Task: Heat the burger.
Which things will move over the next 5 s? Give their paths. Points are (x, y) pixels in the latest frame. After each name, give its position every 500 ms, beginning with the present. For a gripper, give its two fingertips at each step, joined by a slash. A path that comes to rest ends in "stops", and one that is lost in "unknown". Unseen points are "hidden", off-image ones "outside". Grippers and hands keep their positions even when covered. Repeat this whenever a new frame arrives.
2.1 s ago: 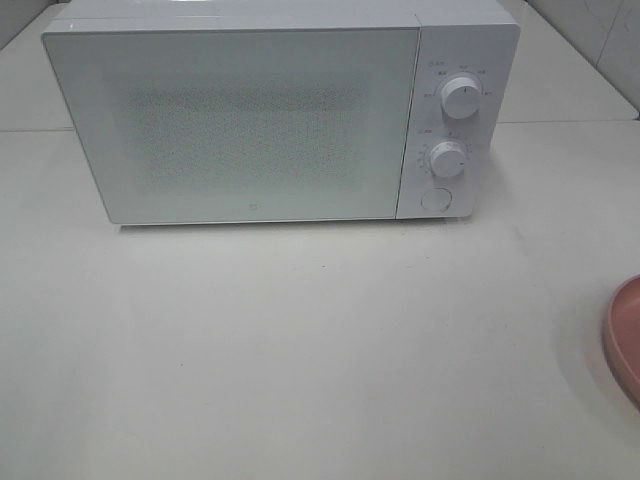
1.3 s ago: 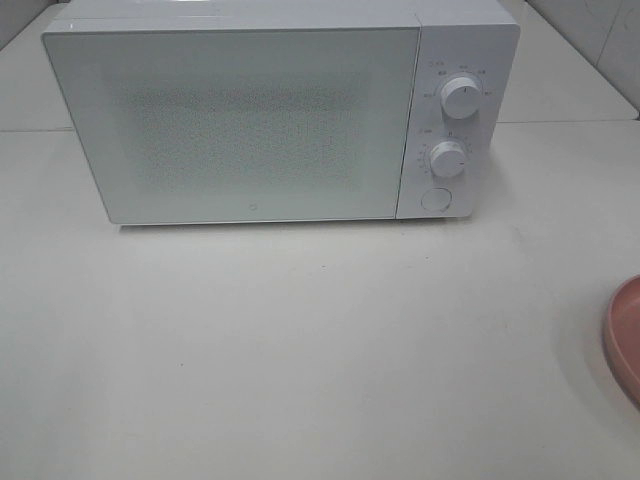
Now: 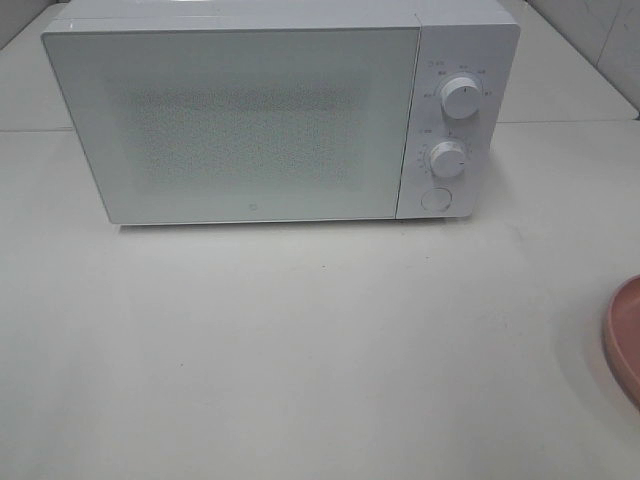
black robot gripper: outside outside outside outside outside (545, 155)/(558, 154) (476, 168)/(488, 171) (447, 192)/(458, 195) (466, 184)/(476, 187) (471, 193)/(478, 199) (477, 201)/(479, 210)

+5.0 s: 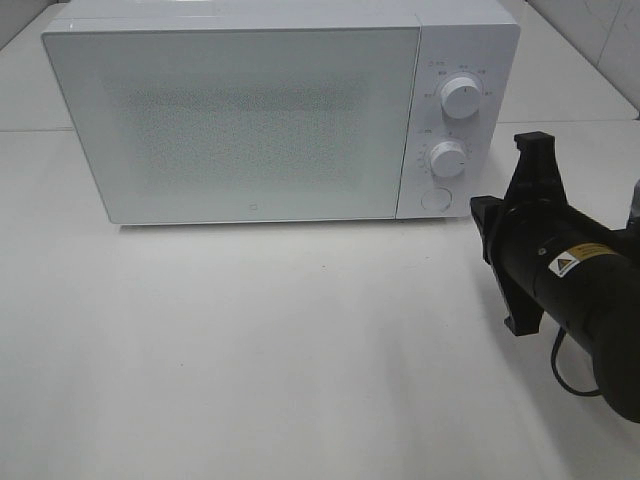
white microwave door: (243, 129) (243, 129) (243, 129) (243, 129) (243, 129) (243, 129) (243, 129) (243, 129) (234, 148) (211, 183) (162, 220)
black robot gripper: (477, 201)/(479, 210) (466, 208)/(468, 217) (454, 209)/(456, 218) (442, 199)/(443, 208) (437, 198)/(439, 206) (435, 197)/(436, 205) (432, 196)/(433, 204) (430, 195)/(431, 203) (428, 194)/(429, 202) (427, 194)/(428, 202) (433, 194)/(434, 202)

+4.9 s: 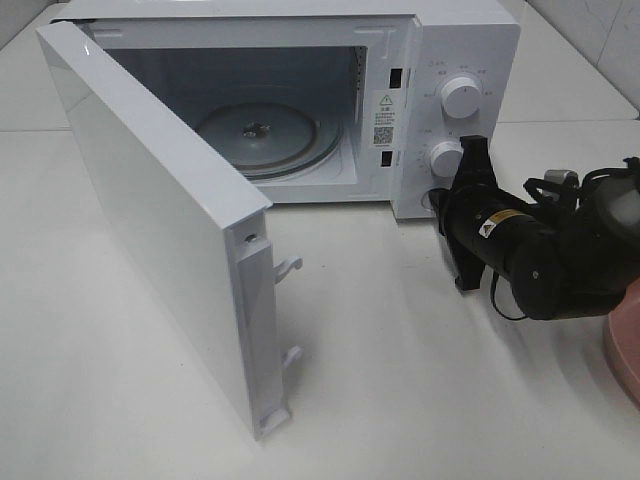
white microwave door: (165, 218) (148, 230) stops
black robot gripper: (432, 193)/(433, 201) (435, 199)/(437, 207) (442, 205)/(446, 212) (460, 224)/(466, 231) (485, 258)/(500, 260) (508, 280)/(550, 273) (529, 298)/(623, 273) (600, 308)/(638, 289) (596, 345)/(638, 326) (584, 368)/(638, 348) (588, 377)/(638, 357)

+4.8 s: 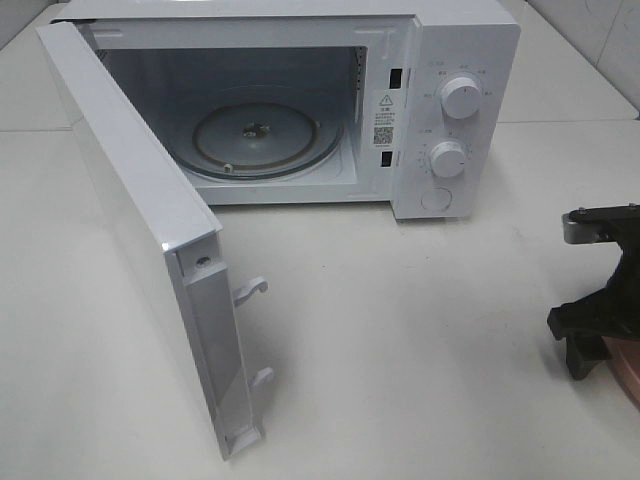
pink plate: (638, 343) (638, 343) (638, 340) (638, 340) hidden hidden hidden hidden hidden (638, 278) (638, 268)
black robot gripper: (578, 378)/(638, 356) (602, 375)/(638, 358) (624, 376)/(638, 366) (626, 377)/(638, 367) (631, 372)/(638, 362) (637, 366)/(638, 356) (638, 356)/(638, 346) (638, 340)/(638, 330) (638, 329)/(638, 318) (638, 321)/(638, 308) (632, 308)/(636, 293)

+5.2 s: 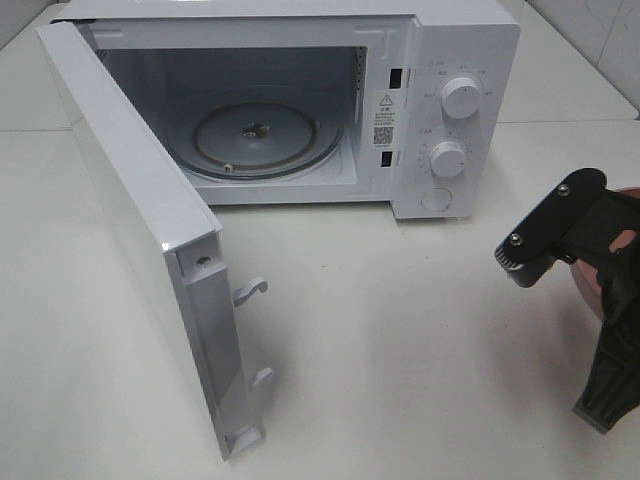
pink plate: (638, 262) (622, 243) (580, 236) (528, 231) (476, 227) (431, 229) (404, 232) (388, 234) (365, 223) (335, 214) (295, 206)
burger with lettuce: hidden (630, 184) (592, 176) (526, 172) (460, 169) (404, 173) (372, 178) (355, 182) (335, 175) (306, 168) (267, 162)
black robot gripper: (626, 302)/(634, 286) (592, 288)/(598, 270) (572, 284)/(577, 264) (544, 279)/(548, 259) (516, 275)/(520, 255) (485, 274)/(489, 254) (470, 272)/(474, 253) (464, 270)/(468, 250) (435, 256)/(439, 237) (398, 244)/(402, 226) (352, 234)/(356, 216)

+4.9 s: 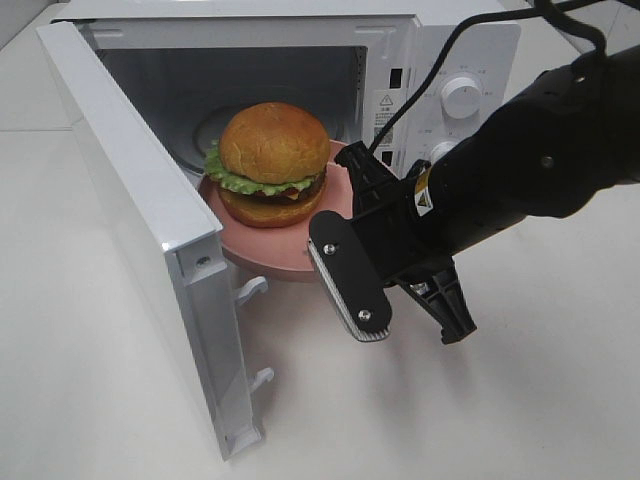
pink plate: (298, 208) (278, 193) (262, 177) (249, 161) (261, 148) (272, 136) (272, 130) stops
burger with lettuce: (270, 164) (253, 151) (241, 137) (231, 123) (244, 110) (256, 97) stops
black robot gripper: (356, 237)/(360, 219) (328, 218)/(332, 200) (305, 200)/(308, 184) (283, 183)/(286, 167) (283, 172)/(286, 157) (283, 161)/(285, 147) (280, 156)/(282, 142) (276, 157)/(278, 141) (273, 174)/(275, 116) (284, 185)/(285, 106) (297, 195)/(297, 99)

